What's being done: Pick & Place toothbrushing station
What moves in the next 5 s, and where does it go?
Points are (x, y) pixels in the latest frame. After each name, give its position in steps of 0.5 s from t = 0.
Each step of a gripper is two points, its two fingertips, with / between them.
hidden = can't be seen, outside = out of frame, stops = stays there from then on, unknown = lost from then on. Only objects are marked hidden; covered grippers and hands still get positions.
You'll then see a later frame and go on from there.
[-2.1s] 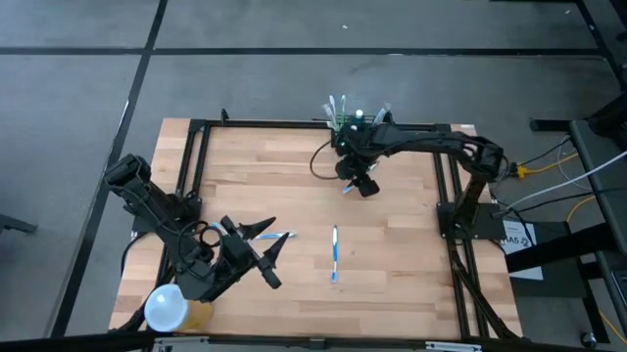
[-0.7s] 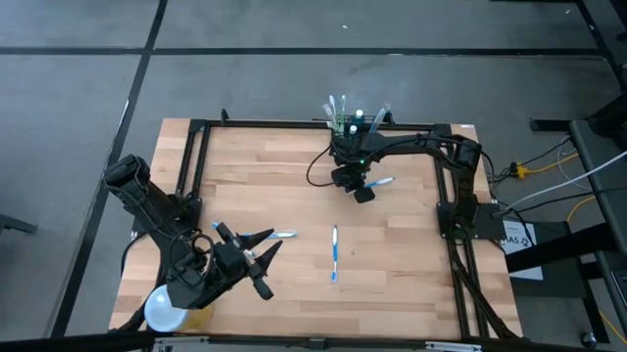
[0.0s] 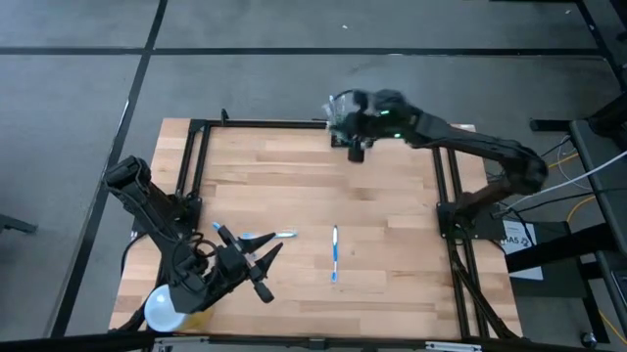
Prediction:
blue and white toothbrush: (339, 123) (359, 111) (366, 106) (367, 108) (368, 117) (370, 125) stops
blue and white toothbrush: (269, 236) (269, 236) (269, 236) (269, 236) (269, 236) (269, 236) (269, 236) (269, 236) (269, 236) (281, 230) (310, 216)
robot's left gripper: (275, 234)/(282, 243) (278, 234)/(284, 241) (282, 226)/(288, 233) (283, 225)/(289, 232) (282, 228)/(287, 235) (277, 239)/(284, 248) (259, 208)/(266, 215) (233, 224)/(239, 224) (238, 235)/(245, 235) (255, 236)/(265, 235) (309, 200)/(316, 201)
robot's right gripper: (329, 132)/(329, 132) (355, 97)/(355, 97) (371, 88)/(371, 88) (367, 90)/(367, 90) (372, 103)/(372, 103) (371, 106)/(376, 100) (381, 123)/(379, 113) (392, 146)/(386, 137) (395, 157)/(387, 148) (400, 161)/(391, 152) (398, 161)/(389, 153)

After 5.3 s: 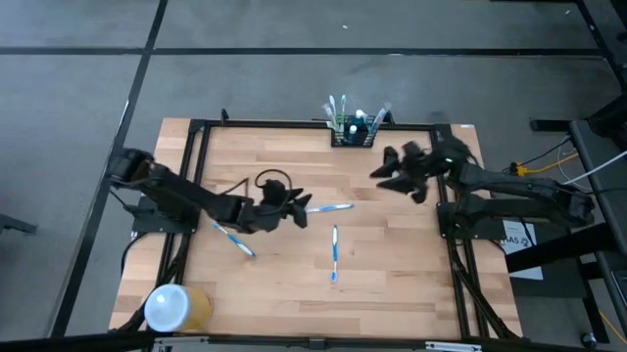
blue and white toothbrush: (327, 208) (326, 208) (326, 208) (326, 208) (327, 208) (331, 207) (332, 207) (332, 207) (328, 206) (324, 190) (328, 135)
robot's left gripper: (305, 190)/(313, 195) (267, 198)/(274, 206) (258, 220)/(263, 230) (256, 228)/(260, 238) stops
robot's right gripper: (378, 183)/(371, 174) (326, 208)/(320, 198) (304, 212)/(300, 202) (299, 217)/(297, 208) (297, 214)/(296, 211) (293, 211)/(293, 211) (307, 216)/(305, 210) (305, 221)/(302, 209) (305, 220)/(303, 214) (290, 198)/(290, 198) (308, 98)/(308, 98)

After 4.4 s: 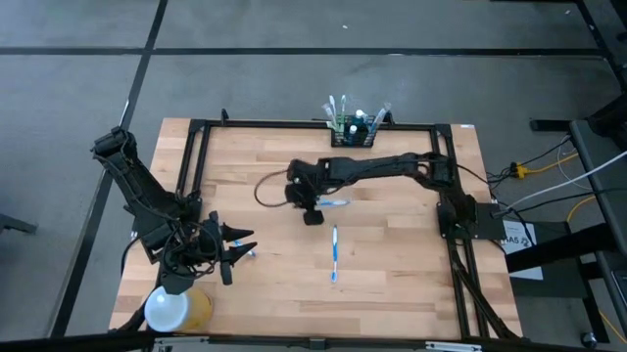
blue and white toothbrush: (323, 203) (328, 135) hidden (371, 100) (372, 97) (372, 103) (372, 111) (372, 116) stops
robot's left gripper: (254, 233)/(257, 243) (254, 230)/(257, 240) (256, 237)/(259, 245) (263, 232)/(265, 239) (267, 230)/(270, 237) (267, 231)/(270, 237) (267, 231)/(270, 237) (268, 231)/(271, 238) (274, 240)/(276, 246) (272, 238)/(275, 245) (268, 240)/(270, 247)
robot's right gripper: (297, 210)/(297, 210) (300, 114)/(300, 114) (351, 82)/(351, 82) (372, 74)/(372, 74) (369, 72)/(369, 72) (368, 73)/(368, 73) (367, 83)/(367, 83) (375, 96)/(375, 96) (367, 102)/(370, 100) (353, 147)/(356, 139) (360, 278)/(354, 270)

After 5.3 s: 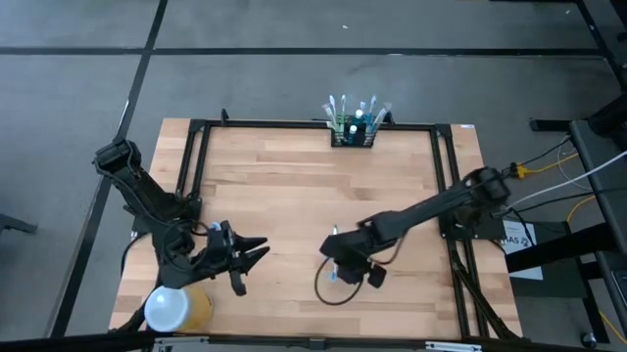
blue and white toothbrush: (334, 254) (334, 254) hidden (330, 251) (325, 175) (357, 124) (371, 115) (369, 119) (365, 124) stops
robot's left gripper: (268, 240)/(270, 248) (266, 240)/(268, 248) (266, 240)/(268, 247) (266, 240)/(268, 248) (265, 241)/(267, 249) (254, 242)/(257, 250) (257, 237)/(260, 244) (260, 235)/(263, 243) (260, 239)/(263, 246) (259, 244)/(261, 251) (259, 246)/(261, 253)
robot's right gripper: (345, 279)/(339, 275) (335, 279)/(330, 278) (336, 277)/(330, 275) (330, 278)/(329, 277) (301, 181)/(301, 180) (354, 98)/(354, 98) (373, 101)/(374, 100) (366, 105)/(366, 104) (361, 110)/(362, 110) (361, 116)/(368, 110) (338, 174)/(338, 162)

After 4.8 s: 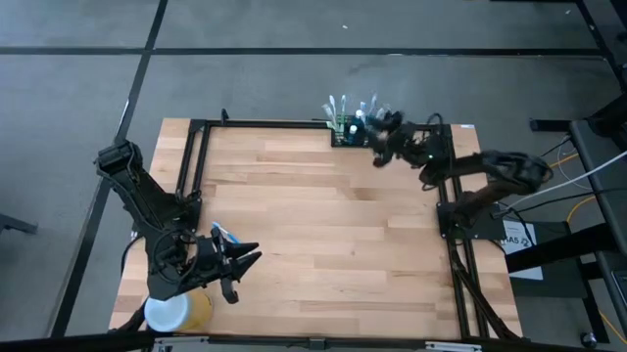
blue and white toothbrush: (233, 240) (233, 240) (233, 240) (233, 240) (233, 240) hidden hidden hidden (252, 261) (255, 261) (258, 260)
robot's left gripper: (259, 245)/(261, 253) (255, 236)/(258, 242) (316, 238)/(316, 247) (247, 202)/(251, 209) (238, 251)/(239, 264) (244, 250)/(244, 261) (250, 250)/(248, 260) (253, 252)/(252, 258) (286, 245)/(286, 245) (279, 254)/(279, 256) (278, 260)/(279, 270)
robot's right gripper: (363, 126)/(368, 115) (322, 220)/(321, 209) (343, 241)/(339, 231) (370, 268)/(365, 258) (383, 282)/(379, 271) (392, 288)/(388, 277) (399, 285)/(396, 274) (399, 282)/(397, 272) (398, 275)/(397, 265) stops

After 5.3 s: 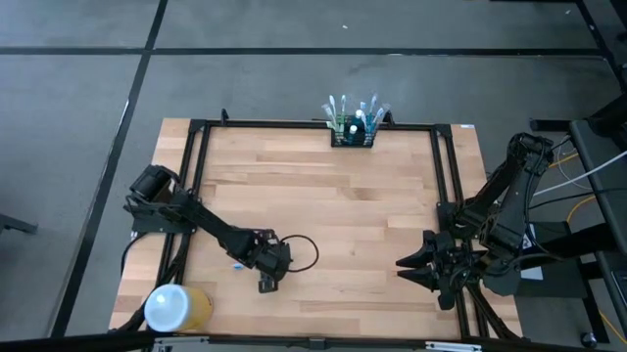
blue and white toothbrush: (260, 260) (261, 265) (288, 215) (303, 211) (317, 206) (331, 202) (334, 201) (335, 201) (332, 197) stops
robot's left gripper: (279, 260)/(279, 269) (280, 264)/(280, 265) (293, 202)/(294, 202) (278, 183)/(278, 183) (302, 191)/(302, 191) (322, 185)/(323, 184) (323, 186)/(324, 186) (325, 185)/(325, 185) (320, 182)/(320, 182) stops
robot's right gripper: (398, 274)/(396, 264) (398, 273)/(396, 263) (397, 269)/(396, 259) (381, 257)/(382, 245) (358, 246)/(359, 235) (350, 238)/(352, 227) (349, 231)/(353, 221) (348, 229)/(351, 219) (348, 224)/(352, 215) (348, 224)/(352, 213) (339, 211)/(344, 201)

